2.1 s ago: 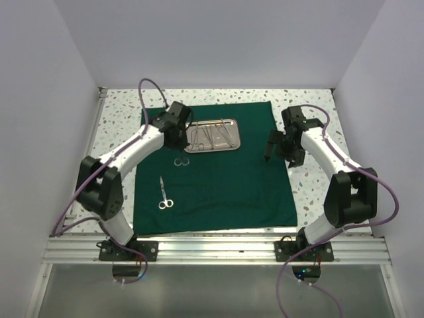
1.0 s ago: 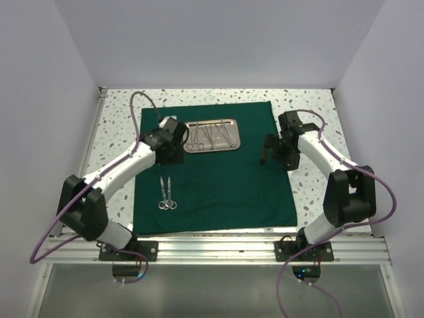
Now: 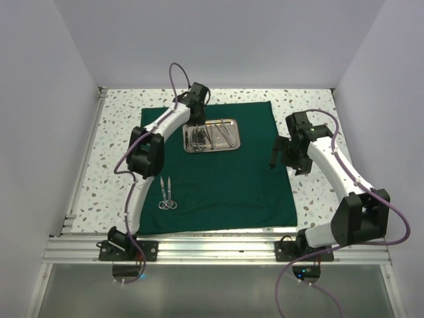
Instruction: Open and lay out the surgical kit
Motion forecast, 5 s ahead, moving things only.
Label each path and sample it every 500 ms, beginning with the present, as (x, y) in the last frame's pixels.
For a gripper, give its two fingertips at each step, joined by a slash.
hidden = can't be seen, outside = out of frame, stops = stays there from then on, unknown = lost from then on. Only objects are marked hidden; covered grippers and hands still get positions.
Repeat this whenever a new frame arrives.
ring-handled steel forceps: (196, 138) (196, 138) (195, 138) (196, 135) (176, 167) (171, 188) (175, 191) stops
robot's left gripper: (193, 124)/(200, 124) (193, 126)/(198, 126) (196, 125)/(196, 125) (197, 122)/(197, 122) (179, 148)/(179, 148) (172, 173)/(172, 173) (171, 167)/(179, 167) (196, 134)/(202, 134) (204, 129)/(209, 130) (202, 131)/(206, 131) (202, 131)/(202, 131)
robot's right gripper: (273, 167)/(295, 173) (273, 167)/(296, 173) (272, 167)/(294, 173) (270, 164)/(292, 169) (266, 161)/(287, 167) (264, 161)/(285, 167) (264, 163)/(285, 169) (267, 162)/(288, 168) (270, 167)/(292, 173) stops

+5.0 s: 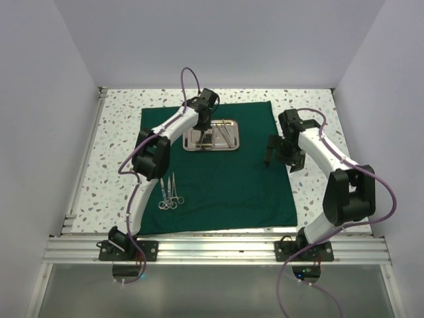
steel tweezers: (202, 136) (196, 140) (197, 170) (203, 182) (207, 186) stops
robot's left gripper: (202, 131)/(202, 131) (198, 135)/(198, 135) (196, 161)/(196, 161) (202, 176)/(202, 176) (199, 175)/(209, 175) (199, 135)/(206, 134) (201, 129)/(207, 129) (202, 133)/(208, 133) (204, 133)/(210, 133) (204, 132)/(211, 132) (208, 131)/(214, 131)

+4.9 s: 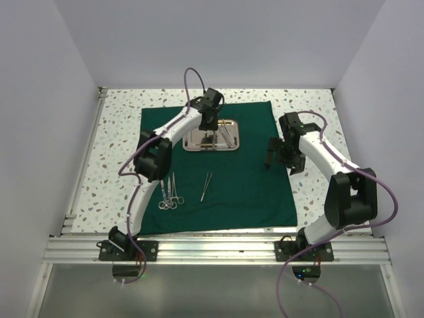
steel tweezers: (214, 136) (215, 136) (209, 136) (207, 137) (199, 144) (195, 177) (203, 182) (207, 185) stops
robot's left gripper: (208, 130)/(214, 130) (209, 131)/(214, 132) (207, 132)/(209, 132) (207, 132)/(207, 132) (200, 137)/(200, 137) (196, 176)/(196, 176) (200, 180)/(211, 180) (191, 156)/(203, 155) (172, 149)/(183, 148) (163, 156)/(174, 154) (159, 159)/(169, 157)
robot's right gripper: (268, 168)/(290, 173) (268, 170)/(289, 174) (268, 170)/(289, 175) (268, 170)/(289, 174) (266, 166)/(287, 171) (261, 166)/(281, 172) (259, 170)/(279, 175) (244, 140)/(263, 146) (220, 131)/(236, 134) (215, 138)/(227, 139) (215, 141)/(224, 142)

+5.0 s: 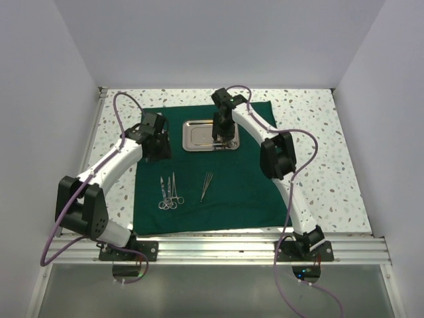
steel scalpel handle: (221, 136) (221, 136) (221, 139) (221, 151) (215, 171) (211, 177) (211, 181) (211, 185) stops
robot's left gripper: (158, 159)/(169, 157) (156, 161)/(166, 159) (155, 162)/(165, 160) (158, 161)/(167, 160) (160, 156)/(169, 154) (160, 156)/(169, 155) (160, 156)/(168, 155) (165, 140)/(173, 139) (170, 138)/(178, 137) (164, 143)/(172, 142) (163, 144)/(172, 143)
robot's right gripper: (216, 141)/(224, 142) (222, 142)/(222, 142) (220, 142)/(220, 142) (222, 148)/(222, 148) (210, 180)/(210, 180) (207, 182)/(207, 182) (203, 186)/(214, 185) (203, 173)/(214, 172) (224, 126)/(234, 127) (228, 138)/(236, 138) (228, 143)/(235, 143)

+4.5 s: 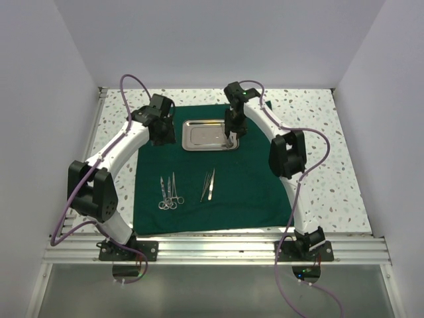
robot's left gripper: (164, 143)/(172, 142) (163, 144)/(172, 143) (160, 150)/(169, 149) (156, 152)/(164, 151) stops
robot's right gripper: (228, 138)/(236, 138) (228, 143)/(235, 144) (224, 143)/(230, 144) (225, 146)/(226, 146) (226, 146)/(226, 146) (228, 147)/(230, 147) (227, 147)/(231, 146) (229, 144)/(233, 144) (229, 145)/(233, 145) (227, 145)/(230, 145) (226, 144)/(230, 144)

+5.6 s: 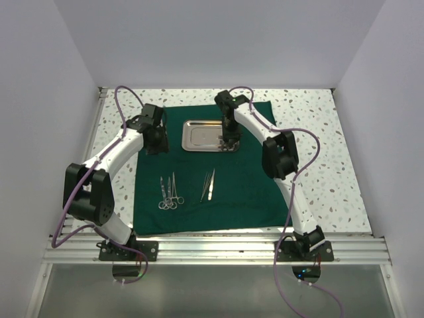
robot's left gripper: (158, 153)/(166, 151) (158, 153)/(166, 152) (159, 153)/(167, 152) (160, 147)/(168, 146) (163, 144)/(171, 143) (160, 152)/(168, 151) (160, 152)/(168, 151) (159, 153)/(167, 151) (158, 157)/(165, 156) (159, 153)/(166, 152) (159, 152)/(167, 151)
robot's right gripper: (229, 144)/(234, 144) (232, 144)/(234, 144) (233, 143)/(234, 143) (239, 139)/(239, 139) (227, 135)/(234, 135) (226, 138)/(233, 138) (230, 140)/(236, 140) (229, 141)/(231, 141) (230, 141)/(231, 141) (235, 144)/(236, 144) (228, 143)/(235, 143)

